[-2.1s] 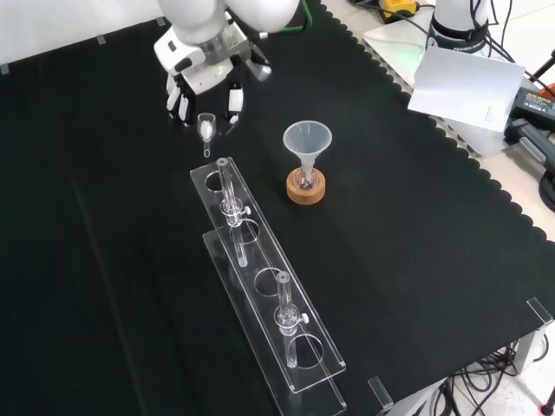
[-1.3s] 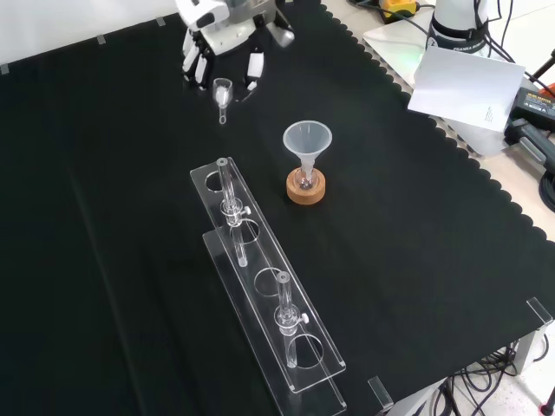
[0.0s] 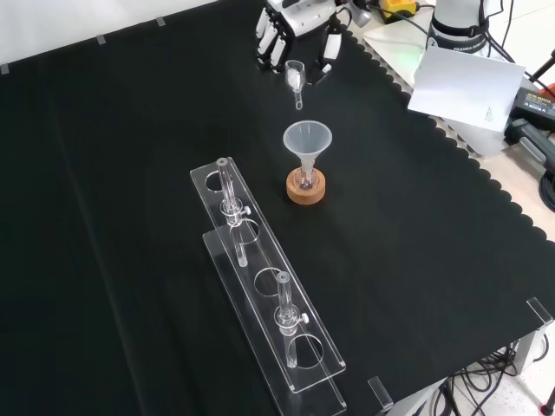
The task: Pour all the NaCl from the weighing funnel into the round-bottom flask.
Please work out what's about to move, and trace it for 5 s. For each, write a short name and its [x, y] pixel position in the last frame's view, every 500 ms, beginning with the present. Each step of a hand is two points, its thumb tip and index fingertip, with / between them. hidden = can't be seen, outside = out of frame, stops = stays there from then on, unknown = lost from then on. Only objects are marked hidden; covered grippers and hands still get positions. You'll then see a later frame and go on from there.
glass weighing funnel: [296, 81] [305, 85] [304, 90] [302, 95] [302, 97] stops
five-fingered robot hand: [310, 81]/[280, 72] [319, 85]/[290, 77] [317, 88]/[288, 84] [315, 92]/[286, 91] [314, 94]/[286, 93] stops

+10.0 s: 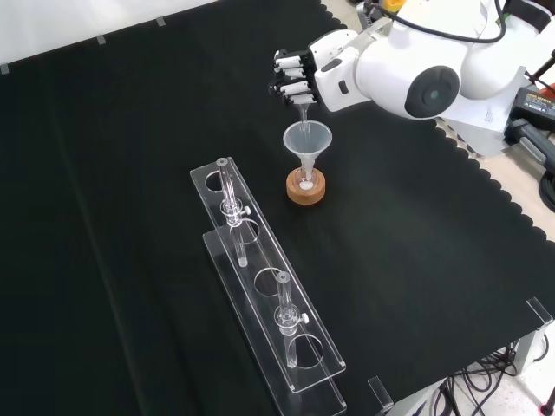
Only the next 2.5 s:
glass weighing funnel: [303, 107] [302, 107] [300, 107] [296, 103] [288, 97] [280, 83]
five-fingered robot hand: [312, 94]/[287, 101] [312, 94]/[287, 101] [310, 94]/[285, 101] [306, 90]/[279, 98] [299, 88]/[271, 90] [294, 81]/[264, 77]

